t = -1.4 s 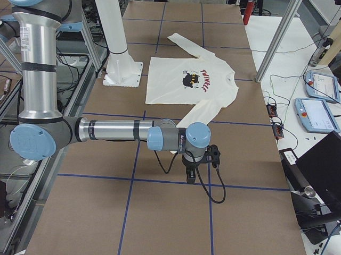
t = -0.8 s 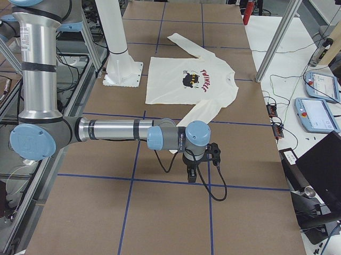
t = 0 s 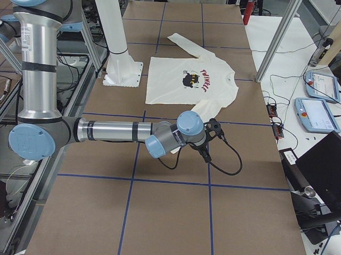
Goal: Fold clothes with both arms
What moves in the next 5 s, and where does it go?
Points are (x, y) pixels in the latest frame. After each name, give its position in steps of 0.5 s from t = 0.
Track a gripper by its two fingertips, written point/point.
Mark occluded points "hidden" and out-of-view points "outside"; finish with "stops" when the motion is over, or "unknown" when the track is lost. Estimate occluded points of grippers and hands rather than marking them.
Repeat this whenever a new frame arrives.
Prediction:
robot's right gripper: (198, 142)/(207, 158) (192, 136)/(196, 152) (184, 137)/(184, 149) (176, 140)/(176, 150) (175, 144)/(175, 154) (176, 147)/(176, 154) (176, 148)/(175, 154) (175, 150)/(175, 156) (175, 151)/(174, 155) (175, 150)/(175, 151) (178, 136)/(178, 136)

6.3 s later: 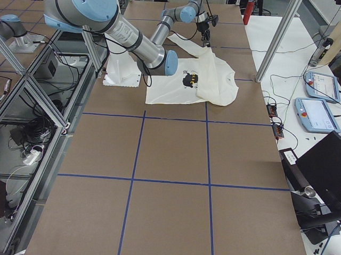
robot's left gripper: outside outside outside outside outside/(198, 2) (194, 7)/(189, 11) (183, 19)/(178, 23) (173, 33)/(168, 37) (171, 36)/(168, 39) stops
robot's right gripper: (209, 48)/(208, 48) (201, 46)/(201, 47) (202, 45)/(201, 45) (208, 40)/(206, 46) (216, 44)/(215, 52) (214, 65)/(216, 75) (209, 91)/(215, 101) (204, 102)/(210, 114) stops

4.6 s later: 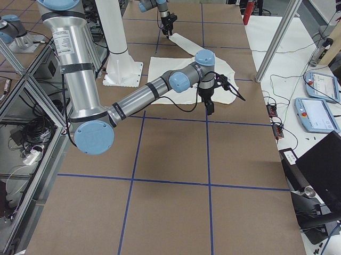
robot's left gripper: (171, 36)/(168, 39) (170, 38)/(170, 38) (175, 39)/(175, 39) (191, 39)/(191, 39) (204, 42)/(204, 42) (217, 55)/(217, 55) (207, 77)/(207, 77) (197, 87)/(197, 87) (197, 88)/(197, 88) (206, 77)/(201, 81) (213, 52)/(206, 58)
robot's right gripper: (204, 102)/(209, 114) (204, 103)/(209, 115) (204, 103)/(209, 115) (204, 103)/(209, 115) (204, 104)/(209, 116) (204, 104)/(209, 116) (204, 103)/(209, 115) (204, 103)/(209, 115) (204, 103)/(209, 115) (206, 98)/(212, 110) (209, 84)/(215, 94)

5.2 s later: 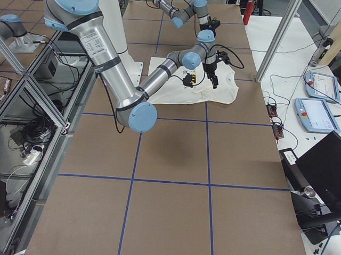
robot's left gripper: (213, 45)/(207, 51) (213, 32)/(205, 36) (211, 30)/(203, 34) stops
robot's right gripper: (209, 79)/(215, 88) (208, 73)/(212, 80) (204, 76)/(206, 80) (201, 79)/(202, 82) (200, 80)/(202, 83) (199, 81)/(201, 83) (200, 82)/(200, 83) (205, 84)/(205, 84) (213, 92)/(213, 92) (214, 95)/(214, 95) (214, 85)/(217, 91)

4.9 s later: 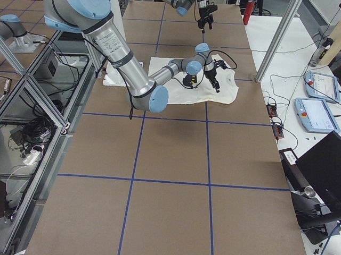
robot's left gripper: (210, 30)/(203, 34) (205, 32)/(201, 35) (181, 40)/(179, 42) (160, 51)/(159, 54) (153, 57)/(152, 60) stops
robot's right gripper: (215, 89)/(218, 93) (204, 80)/(206, 89) (178, 77)/(176, 88) (161, 79)/(157, 90) (160, 80)/(156, 91) stops

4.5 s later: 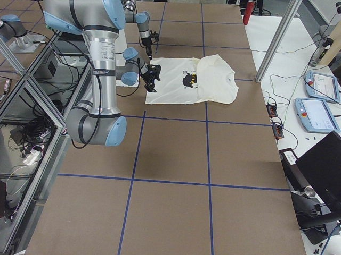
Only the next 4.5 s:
cream long-sleeve cat-print shirt: (192, 80) (192, 80) (192, 80) (192, 80) (192, 80) (192, 80) (192, 80) (189, 78) (186, 76) (189, 76)
robot's left gripper: (151, 60)/(151, 60) (152, 59)/(152, 59) (152, 58)/(152, 58) (152, 58)/(152, 58) (152, 59)/(152, 59) (152, 59)/(152, 59) (152, 59)/(152, 59) (152, 58)/(152, 58) (149, 43)/(149, 43) (161, 32)/(161, 32)
robot's right gripper: (160, 81)/(156, 92) (159, 82)/(155, 92) (154, 88)/(149, 98) (152, 93)/(148, 101) (151, 96)/(147, 104) (150, 99)/(146, 105) (149, 101)/(147, 104) (150, 99)/(150, 100) (147, 81)/(147, 81) (153, 70)/(153, 70)

